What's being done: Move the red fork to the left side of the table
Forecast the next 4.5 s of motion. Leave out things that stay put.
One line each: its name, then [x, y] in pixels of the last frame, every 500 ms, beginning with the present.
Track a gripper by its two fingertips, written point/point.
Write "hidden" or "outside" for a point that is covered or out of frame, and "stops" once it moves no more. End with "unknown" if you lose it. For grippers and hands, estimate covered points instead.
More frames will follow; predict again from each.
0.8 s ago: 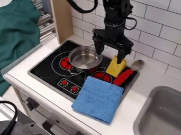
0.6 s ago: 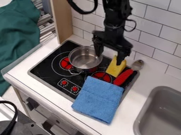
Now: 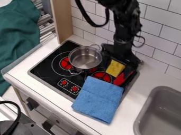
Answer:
red-handled metal spoon: [128, 73] [128, 73] [130, 74] [132, 72] [131, 62] [110, 52] [81, 47] [57, 44] [57, 48] [57, 53]
black robot gripper: [105, 68]/[125, 78] [111, 78]/[129, 88] [117, 79]/[130, 86] [121, 77]/[132, 83] [120, 67]/[130, 72] [99, 56]/[109, 61] [70, 51]/[80, 56] [46, 48]/[56, 52] [42, 51]/[57, 55] [38, 54]/[58, 59]

